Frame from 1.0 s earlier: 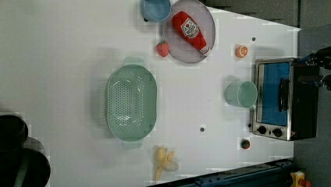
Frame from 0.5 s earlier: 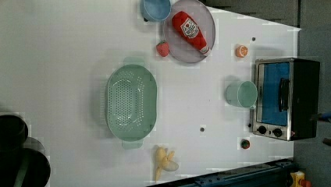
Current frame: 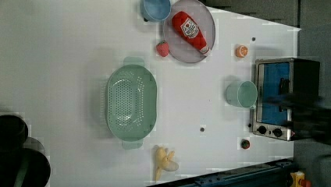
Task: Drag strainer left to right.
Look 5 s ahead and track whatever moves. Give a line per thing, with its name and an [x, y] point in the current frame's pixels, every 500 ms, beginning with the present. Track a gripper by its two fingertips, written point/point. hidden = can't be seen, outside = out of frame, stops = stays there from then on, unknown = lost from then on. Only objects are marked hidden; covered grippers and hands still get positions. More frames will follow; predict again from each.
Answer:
green oval strainer: [131, 103] [131, 103] [131, 103] [131, 103] [141, 106] [152, 106] [166, 105] [189, 101] [207, 102] [217, 100] [221, 99]
black robot gripper: [263, 101]/[278, 125] [162, 121]/[180, 144] [140, 103]/[149, 129] [143, 93]/[147, 118] [146, 93]/[150, 118] [157, 94]/[160, 118] [172, 91]/[175, 114] [194, 90]/[194, 111] [209, 91]/[210, 112] [224, 88]/[225, 109] [232, 89]/[237, 110]

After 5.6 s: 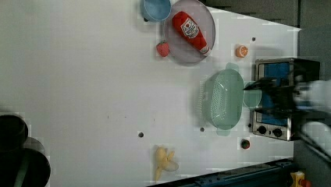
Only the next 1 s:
black robot gripper: [243, 89]/[251, 110] [274, 103]/[284, 124] [302, 115]/[315, 137]

